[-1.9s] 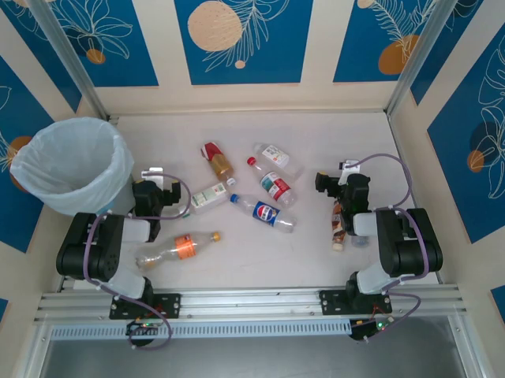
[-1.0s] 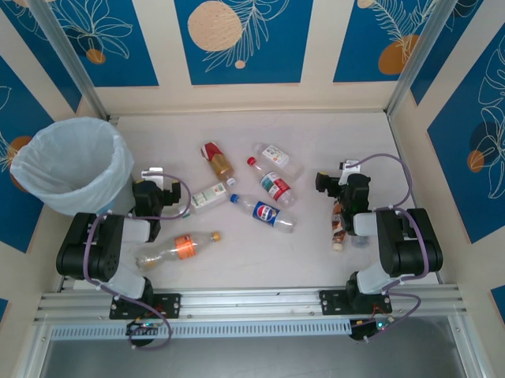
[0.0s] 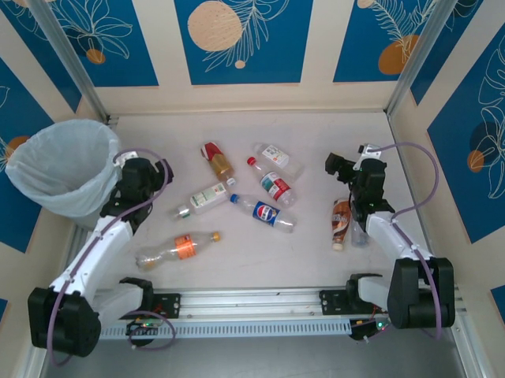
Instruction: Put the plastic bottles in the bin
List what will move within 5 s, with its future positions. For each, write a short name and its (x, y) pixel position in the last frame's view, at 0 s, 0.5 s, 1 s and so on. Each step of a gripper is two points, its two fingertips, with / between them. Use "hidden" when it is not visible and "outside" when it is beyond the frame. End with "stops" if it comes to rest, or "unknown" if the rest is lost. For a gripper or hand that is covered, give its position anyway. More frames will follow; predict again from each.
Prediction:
clear bottle with orange label: (177, 250) (177, 250) (176, 250) (176, 251) (175, 253) (176, 253) (186, 230) (193, 193) (175, 155) (121, 114) (62, 101)
robot's left gripper: (134, 179)/(161, 166) (160, 221)/(183, 201) (163, 254)/(180, 228) (166, 266)/(178, 237) (164, 267)/(171, 241) (165, 266)/(171, 248) (178, 236)/(190, 221) (181, 195)/(199, 189) (165, 141)/(187, 140) (107, 109)/(132, 106) (44, 90)/(71, 85)
robot's right gripper: (335, 155)/(361, 163) (335, 162)/(359, 173) (335, 165)/(359, 177) (336, 165)/(360, 178) (335, 168)/(359, 181) (335, 170)/(359, 182) (336, 170)/(360, 183) (336, 169)/(360, 182) (308, 167)/(330, 169) (294, 167)/(315, 162) (295, 167)/(317, 163)

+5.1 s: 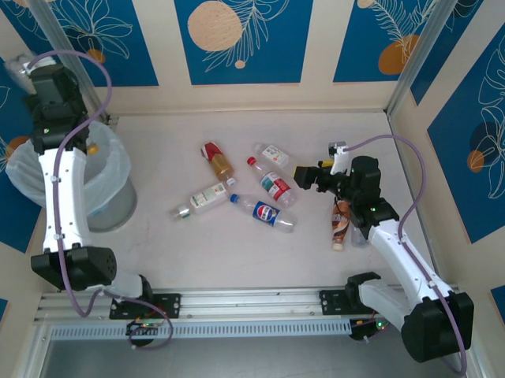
clear bottle with orange label: (53, 104) (56, 139) (71, 158) (76, 165) (88, 177) hidden hidden hidden hidden hidden hidden
brown coffee bottle: (340, 224) (340, 224) (340, 224) (340, 224) (340, 224) (340, 224) (340, 224) (340, 224) (339, 224) (336, 221) (330, 214)
clear bottle with white cap: (359, 222) (359, 222) (359, 222) (359, 222) (359, 222) (359, 222) (359, 222) (359, 222) (361, 222) (367, 222) (380, 221)
bin with white liner: (70, 174) (72, 174) (76, 175) (80, 176) (80, 176) (80, 176) (80, 176) (84, 174) (88, 172) (97, 169) (114, 165)
robot's left gripper: (36, 100)/(61, 93) (42, 142)/(63, 130) (63, 174)/(80, 161) (72, 181)/(87, 166) (72, 185)/(92, 166) (81, 163)/(107, 143) (116, 146)/(142, 130) (130, 148)/(152, 131) (128, 155)/(146, 134) (117, 165)/(135, 139) (106, 163)/(129, 139)
robot's right gripper: (296, 167)/(318, 163) (298, 167)/(321, 163) (297, 169)/(321, 165) (297, 171)/(321, 167) (297, 171)/(321, 167) (311, 173)/(337, 177) (326, 195)/(352, 207) (326, 219)/(347, 230) (327, 236)/(346, 246) (328, 235)/(337, 240) (321, 227)/(330, 231)

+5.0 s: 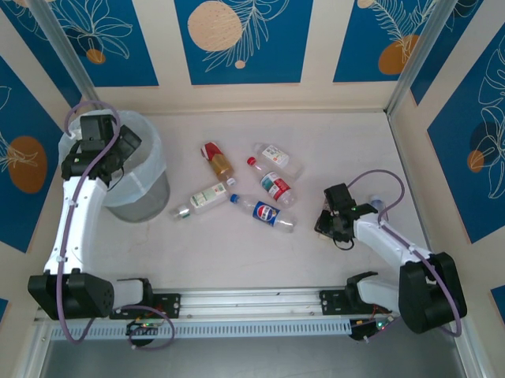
brown coffee bottle: (330, 214) (316, 193) (295, 183) (269, 174) (246, 169) (243, 169) (240, 169) (224, 165) (194, 162) (172, 164) (167, 155)
clear bottle with white cap: (380, 221) (389, 221) stops
bin with white liner: (114, 165) (114, 165) (114, 165) (114, 165) (114, 165) (114, 165) (114, 165) (114, 165) (113, 165) (103, 165) (100, 166)
robot's left gripper: (106, 163)/(129, 140) (125, 137)/(150, 122) (190, 144)/(214, 141) (230, 159)/(245, 163) (245, 159)/(258, 165) (244, 158)/(254, 160) (241, 158)/(251, 160) (225, 154)/(238, 155) (186, 151)/(200, 149) (160, 155)/(175, 151) (162, 150)/(176, 147)
robot's right gripper: (322, 228)/(330, 231) (309, 209)/(317, 210) (288, 203)/(295, 201) (259, 195)/(265, 191) (243, 191)/(250, 187) (242, 193)/(249, 189) (240, 193)/(253, 187) (248, 185)/(272, 181) (257, 184)/(283, 184) stops

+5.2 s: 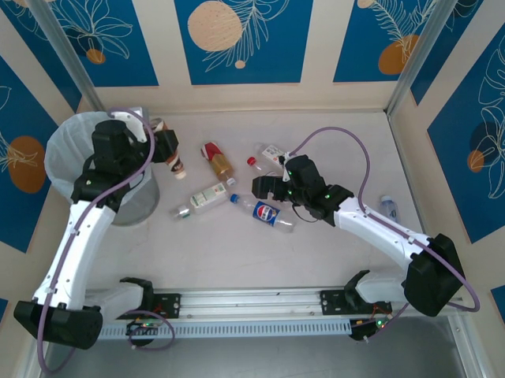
brown coffee bottle: (167, 148) (130, 126) (102, 128) hidden hidden hidden hidden hidden hidden hidden hidden
clear bottle with white cap: (391, 221) (391, 221) (391, 221) (391, 221) (391, 221) (391, 221) (391, 221) (391, 221) (390, 221) (385, 221) (373, 217)
robot's left gripper: (157, 136)/(172, 134) (117, 113)/(136, 110) (78, 118)/(97, 110) (88, 143)/(103, 133) (104, 161)/(120, 150) (103, 164)/(123, 150) (105, 149)/(130, 132) (135, 137)/(162, 126) (165, 137)/(189, 130) (189, 137)/(212, 132) (185, 135)/(210, 130)
robot's right gripper: (257, 184)/(282, 184) (257, 184)/(282, 184) (257, 184)/(282, 184) (258, 185)/(284, 185) (259, 185)/(285, 185) (260, 186)/(286, 186) (294, 173)/(321, 177) (353, 174)/(380, 186) (379, 191)/(405, 206) (368, 203)/(393, 215) (364, 204)/(382, 212)

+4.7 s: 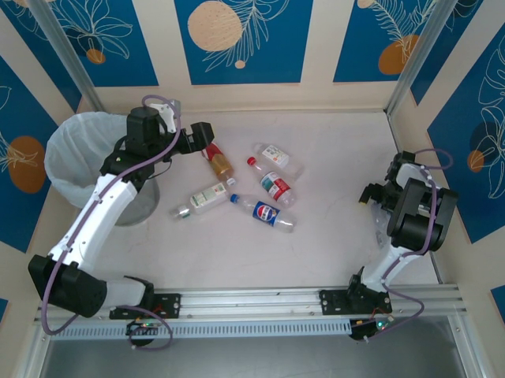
clear bottle with white cap: (381, 220) (367, 215) (353, 210) (334, 194) (301, 180) (272, 170) (262, 165) (260, 164) (259, 163) (244, 160) (201, 143)
robot's left gripper: (187, 135)/(211, 130) (185, 134)/(210, 131) (184, 143)/(209, 140) (202, 161)/(224, 163) (228, 165)/(246, 167) (250, 165)/(266, 177) (257, 166)/(270, 179) (262, 168)/(269, 175) (262, 168)/(269, 175) (246, 166)/(256, 171) (193, 148)/(207, 149)
robot's right gripper: (365, 204)/(389, 215) (359, 201)/(377, 207) (345, 193)/(358, 197) (328, 172)/(338, 178) (300, 149)/(307, 155) (269, 143)/(274, 149) (261, 136)/(265, 141) (260, 136)/(263, 141) (261, 135)/(269, 145) (279, 138)/(294, 151) (289, 150)/(303, 166)

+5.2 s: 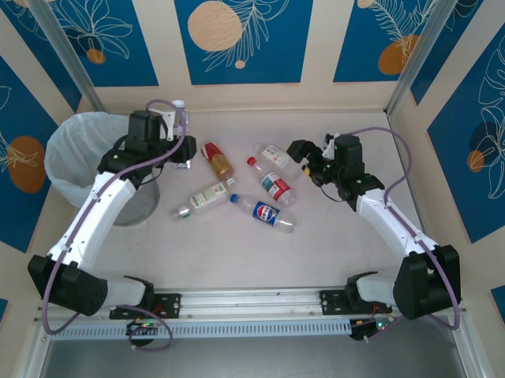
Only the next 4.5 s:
clear bottle with white cap: (181, 135) (131, 114) (107, 122) (103, 132) hidden hidden hidden hidden hidden hidden
robot's left gripper: (177, 144)/(192, 144) (118, 119)/(137, 117) (99, 140)/(118, 135) (108, 153)/(127, 146) (107, 154)/(130, 145) (106, 153)/(132, 141) (104, 149)/(133, 135) (114, 142)/(143, 129) (160, 136)/(188, 131) (190, 142)/(214, 140)
robot's right gripper: (288, 150)/(303, 166) (288, 150)/(302, 167) (288, 152)/(303, 168) (287, 152)/(302, 168) (285, 151)/(301, 167) (285, 153)/(301, 168) (286, 164)/(305, 178) (289, 171)/(310, 183) (288, 182)/(311, 192) (275, 203)/(299, 203)

